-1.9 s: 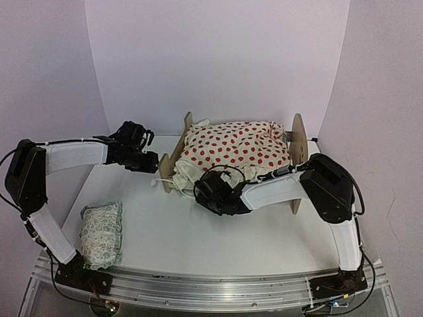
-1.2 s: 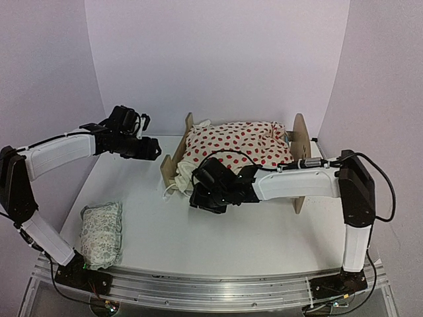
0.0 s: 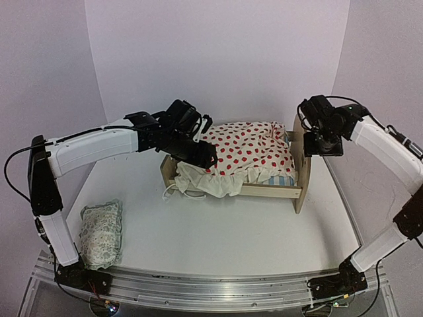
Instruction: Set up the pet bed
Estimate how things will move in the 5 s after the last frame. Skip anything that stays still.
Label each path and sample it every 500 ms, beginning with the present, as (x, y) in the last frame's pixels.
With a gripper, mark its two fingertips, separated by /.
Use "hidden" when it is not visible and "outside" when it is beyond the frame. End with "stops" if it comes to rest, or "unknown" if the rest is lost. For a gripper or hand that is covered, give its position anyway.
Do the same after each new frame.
wooden pet bed frame: (237, 163) (237, 162) (237, 162) (237, 162) (237, 162) (238, 162) (239, 161) (239, 161) (235, 160) (226, 163) (217, 170)
strawberry-print ruffled cushion: (235, 157) (235, 156) (235, 156) (235, 156) (235, 156) (236, 156) (236, 155) (236, 155) (232, 154) (224, 157) (213, 164)
robot's left gripper: (197, 157)/(216, 162) (199, 158)/(218, 163) (207, 156)/(224, 164) (257, 165)/(267, 182) (275, 176)/(278, 193) (281, 171)/(283, 187) (265, 155)/(273, 177) (163, 119)/(184, 125) (163, 153)/(176, 156) (158, 165)/(161, 165) (131, 179)/(136, 179)
robot's right gripper: (310, 150)/(330, 149) (308, 156)/(310, 156) (298, 156)/(314, 157) (305, 145)/(326, 145) (318, 147)/(340, 151) (315, 158)/(338, 162) (293, 156)/(317, 155) (292, 148)/(311, 147) (300, 148)/(307, 147) (293, 147)/(296, 148) (279, 159)/(282, 159)

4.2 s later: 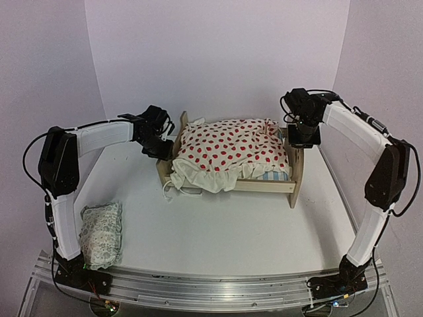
wooden pet bed frame: (231, 159) (222, 166) (213, 173) (208, 177) stops
strawberry-print ruffled cushion: (229, 153) (219, 161) (208, 168) (203, 172) stops
robot's left gripper: (164, 157)/(172, 159) (149, 170)/(152, 171) (121, 180)/(126, 179) (119, 161)/(137, 162) (189, 145)/(201, 159) (241, 151)/(249, 169) (251, 174)/(254, 190) (258, 181)/(259, 197) (257, 177)/(258, 193) (255, 180)/(255, 187) (255, 181)/(255, 182)
robot's right gripper: (298, 147)/(301, 147) (286, 150)/(290, 150) (277, 162)/(280, 162) (271, 166)/(286, 165) (276, 145)/(302, 145) (307, 155)/(337, 160) (309, 158)/(338, 165) (306, 160)/(335, 167) (304, 162)/(333, 168) (302, 164)/(331, 170) (300, 164)/(329, 170)

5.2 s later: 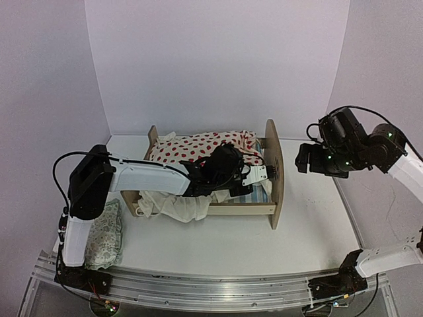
robot's left gripper: (255, 178)/(255, 178) (253, 172)/(253, 172) (251, 162)/(252, 162) (247, 156)/(247, 156) (239, 151)/(239, 151) (238, 149)/(238, 150) (237, 149)/(237, 149) (237, 149)/(237, 149) (238, 149)/(238, 150) (242, 153)/(242, 153) (250, 157)/(250, 157)
robot's right gripper: (296, 162)/(325, 166) (291, 162)/(321, 162) (281, 177)/(297, 174) (268, 182)/(276, 179) (261, 183)/(268, 179) (256, 183)/(262, 177) (257, 180)/(260, 177) (259, 178)/(260, 178) (260, 176)/(260, 176) (267, 168)/(267, 168) (274, 160)/(274, 159)

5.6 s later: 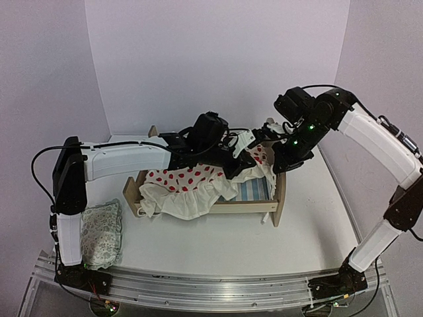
robot's left gripper: (255, 164)/(255, 165) (260, 167)/(261, 168) (260, 169)/(261, 170) (259, 176)/(259, 177) (258, 172)/(266, 187) (240, 185)/(251, 200) (246, 221)/(256, 237) (249, 218)/(261, 228) (251, 217)/(263, 225) (262, 215)/(274, 222) (262, 214)/(274, 219)
robot's right gripper: (275, 171)/(276, 171) (280, 178)/(280, 178) (274, 187)/(274, 187) (288, 200)/(288, 200) (290, 204)/(291, 204) (285, 197)/(285, 197) (284, 197)/(284, 197) (285, 200)/(285, 200) (286, 203)/(286, 203) stops

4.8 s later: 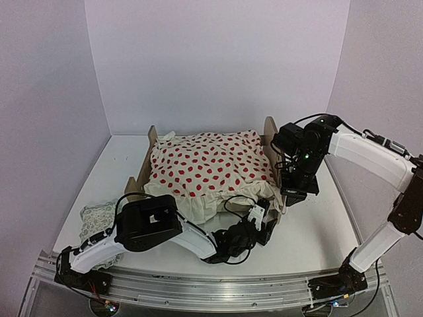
robot's left gripper: (263, 215)/(274, 221) (264, 211)/(269, 213) (254, 216)/(254, 216) (248, 224)/(249, 224) (242, 209)/(249, 215) (201, 190)/(210, 197) (172, 190)/(181, 199) (173, 194)/(181, 203) (177, 198)/(185, 207) (184, 197)/(192, 206) (188, 196)/(196, 204)
robot's right gripper: (287, 205)/(288, 205) (286, 207)/(286, 208) (286, 208)/(286, 208) (278, 210)/(291, 212) (277, 218)/(294, 221) (244, 233)/(259, 226) (232, 222)/(248, 217) (246, 217)/(262, 215) (256, 208)/(271, 207) (257, 207)/(269, 207) (258, 205)/(270, 206)

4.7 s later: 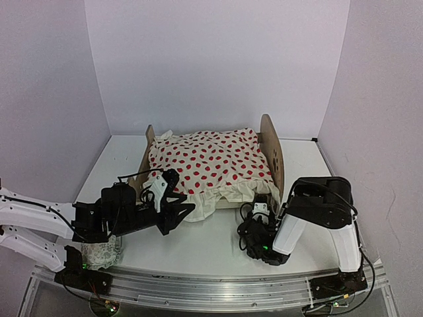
robot's left gripper: (186, 197)/(193, 206) (190, 194)/(198, 203) (189, 194)/(197, 201) (190, 195)/(197, 203) (196, 202)/(204, 208) (202, 203)/(210, 209) (224, 219)/(232, 226) (251, 223)/(259, 230) (254, 215)/(265, 220) (255, 210)/(265, 213) (259, 207)/(267, 209)
robot's right gripper: (257, 206)/(269, 207) (259, 205)/(267, 206) (260, 209)/(260, 209) (265, 215)/(266, 215) (263, 220)/(264, 220) (244, 218)/(260, 213) (270, 184)/(287, 183) (283, 180)/(299, 179) (292, 180)/(308, 179) (292, 181)/(308, 179) (295, 184)/(311, 184)

